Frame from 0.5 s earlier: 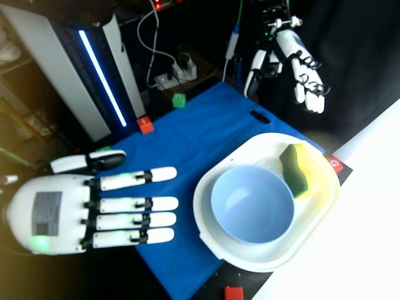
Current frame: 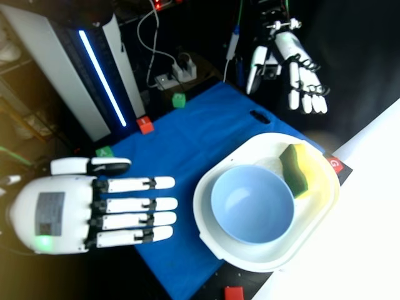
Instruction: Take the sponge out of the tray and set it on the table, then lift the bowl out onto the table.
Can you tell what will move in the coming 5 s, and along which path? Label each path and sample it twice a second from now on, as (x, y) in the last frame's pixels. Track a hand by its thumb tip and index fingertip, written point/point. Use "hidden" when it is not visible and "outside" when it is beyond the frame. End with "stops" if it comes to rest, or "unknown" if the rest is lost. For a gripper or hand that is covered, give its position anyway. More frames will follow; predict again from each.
yellow and green sponge: (298, 171) (298, 171) (298, 171) (298, 171) (298, 169) (294, 158) (281, 143) (257, 115) (235, 93) (225, 97) (215, 100)
left robot hand: (129, 163)/(174, 182) (132, 165)/(175, 183) (134, 167)/(176, 185) (135, 171)/(174, 184) (136, 171)/(174, 182) stops
right robot hand: (249, 92)/(294, 108) (262, 119)/(311, 141) (276, 146)/(329, 174) (275, 151)/(323, 179) (279, 152)/(319, 178) (286, 148)/(308, 160) (276, 135)/(292, 145) (255, 105)/(264, 114) (237, 81)/(242, 89) (230, 83)/(243, 95) (223, 84)/(244, 101)

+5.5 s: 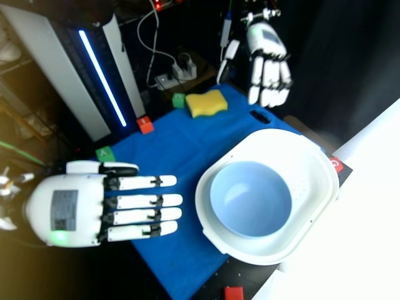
light blue bowl: (251, 199) (251, 199) (251, 199) (251, 200) (253, 201) (256, 203) (262, 208) (255, 212) (265, 198) (243, 173) (200, 143)
white perforated tray: (267, 197) (267, 197) (267, 197) (267, 197) (267, 197) (267, 197) (266, 197) (264, 204) stops
left robot hand: (138, 169)/(176, 181) (157, 163)/(199, 174) (190, 160)/(234, 163) (202, 175)/(244, 175) (215, 178)/(259, 183) (224, 182)/(263, 190) (227, 186)/(249, 186) (226, 184)/(244, 185) (231, 161)/(254, 159) (203, 144)/(231, 141) (167, 124)/(188, 117)
right robot hand: (219, 84)/(252, 103) (229, 89)/(276, 97) (231, 92)/(277, 99) (230, 94)/(275, 104) (228, 96)/(270, 108) (224, 96)/(264, 110) (224, 97)/(262, 111) (223, 96)/(262, 109) (224, 95)/(261, 109) (226, 94)/(264, 106) (231, 88)/(270, 97)

